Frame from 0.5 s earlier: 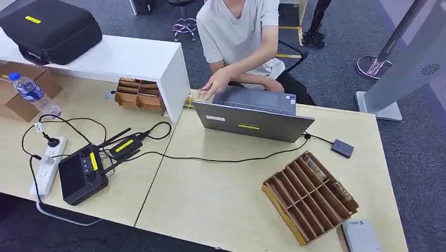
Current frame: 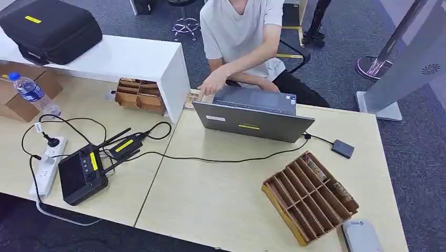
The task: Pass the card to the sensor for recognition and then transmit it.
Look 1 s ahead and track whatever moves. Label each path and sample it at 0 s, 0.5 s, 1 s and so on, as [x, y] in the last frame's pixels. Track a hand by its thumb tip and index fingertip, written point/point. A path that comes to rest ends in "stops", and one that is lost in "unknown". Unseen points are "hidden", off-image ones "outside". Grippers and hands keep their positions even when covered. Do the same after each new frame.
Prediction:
left hand: [278, 92]/[278, 97] [262, 91]/[260, 97] [262, 91]/[260, 97]
right hand: [197, 88]/[199, 100] [273, 86]/[274, 89] [295, 70]/[299, 75]

